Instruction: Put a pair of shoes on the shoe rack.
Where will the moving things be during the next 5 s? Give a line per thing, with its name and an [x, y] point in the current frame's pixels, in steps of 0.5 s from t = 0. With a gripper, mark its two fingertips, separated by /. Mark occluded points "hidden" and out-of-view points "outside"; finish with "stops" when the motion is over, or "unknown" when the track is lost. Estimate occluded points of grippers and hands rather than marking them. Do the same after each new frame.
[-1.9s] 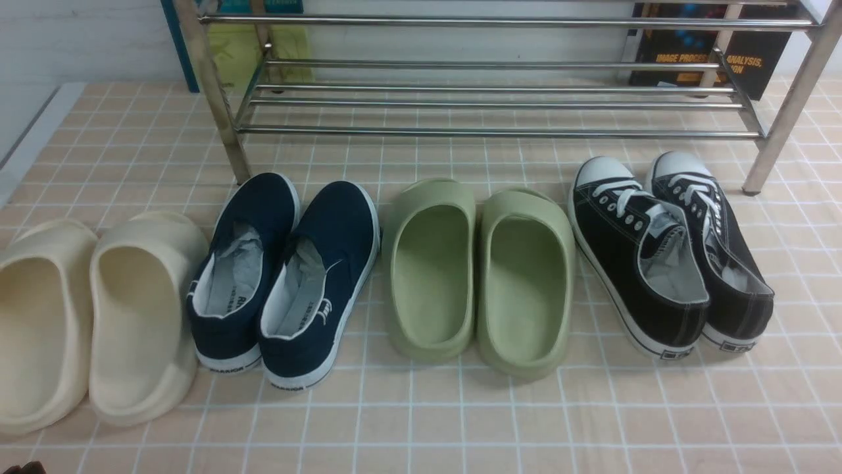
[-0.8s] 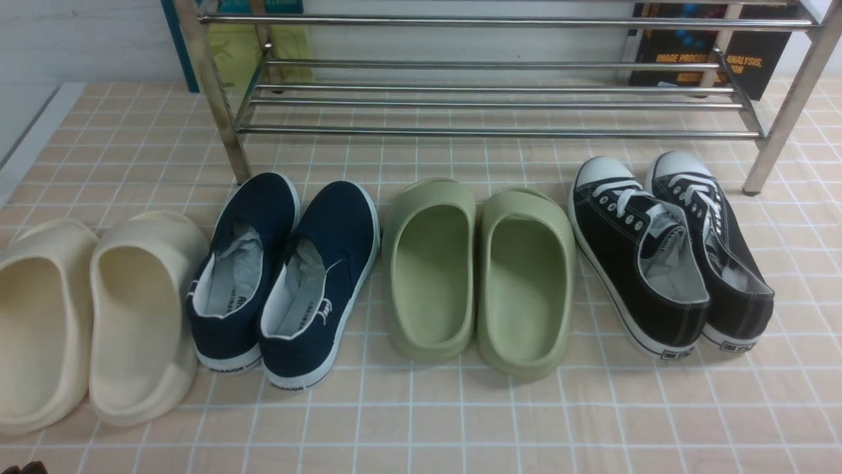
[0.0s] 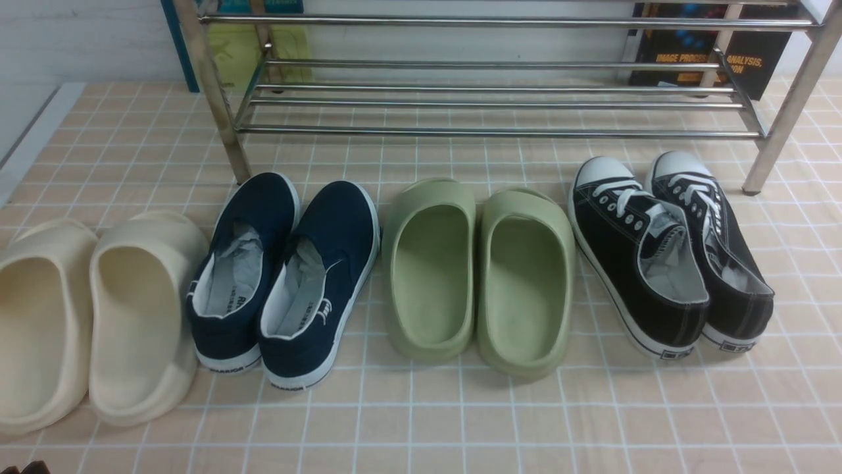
black lace-up sneaker: [639, 257] [639, 257] [639, 257] [639, 257] [639, 257] [642, 259] [649, 233] [650, 164] [624, 102] [613, 90] [607, 91]
robot's right gripper: outside outside outside outside [727, 267]/[777, 256] [622, 292]/[653, 286] [650, 273]/[652, 273] [628, 186]/[629, 186] [608, 116]/[609, 115] [600, 102]/[603, 101] [592, 81]/[632, 70]

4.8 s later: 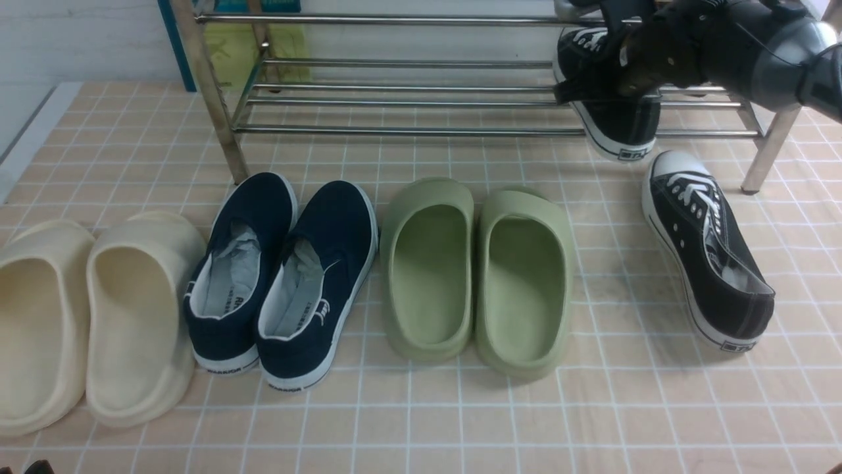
black lace-up sneaker: [709, 250] [709, 250] [709, 250] [709, 250] [748, 241] [729, 154] [705, 102] [690, 92] stops
robot's right gripper: [588, 89]/[613, 81] outside [702, 266]/[751, 261] [687, 283]/[702, 281] [734, 267]/[735, 267] [705, 166]/[706, 166] [692, 117]/[693, 116] [676, 110]/[677, 109] [651, 100]/[687, 89] [702, 26]/[745, 19] [769, 196]/[769, 196]

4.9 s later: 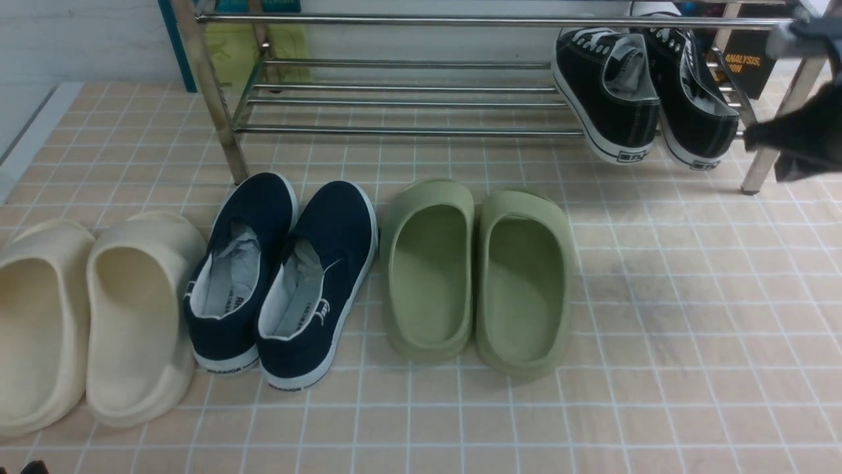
black lace-up sneaker: [685, 88] [685, 88] [684, 88] [684, 88] [684, 88] [684, 88] [682, 90] [679, 92] [675, 91] [669, 95] [668, 95]
robot's right gripper: [776, 166]/[782, 166] [723, 179]/[723, 179] [695, 166]/[695, 166] [665, 148]/[665, 148] [610, 135]/[610, 135] [608, 96]/[610, 95] [721, 94]/[763, 92] [676, 118]/[692, 116] [659, 96]/[661, 96] [662, 103]/[666, 101] [654, 102]/[690, 84]

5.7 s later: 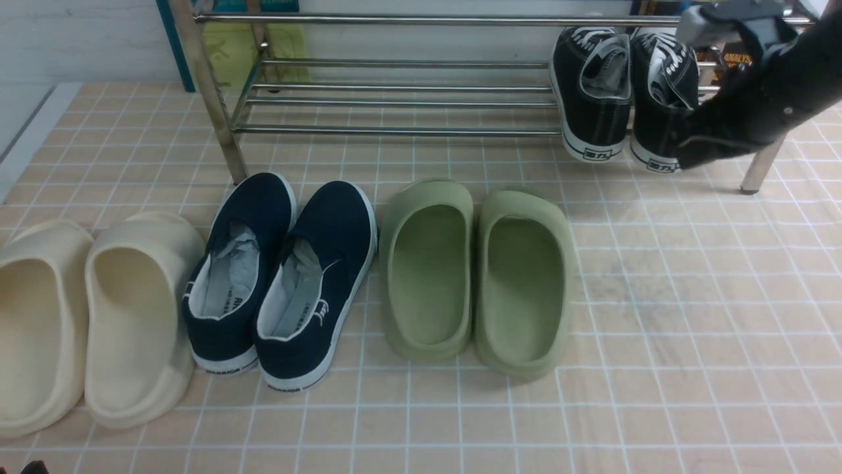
robot's right gripper: [680, 159]/[681, 158] [653, 182]/[653, 182] [656, 181]/[657, 181] [659, 171]/[687, 167] [747, 45]/[760, 42] outside outside outside outside outside outside

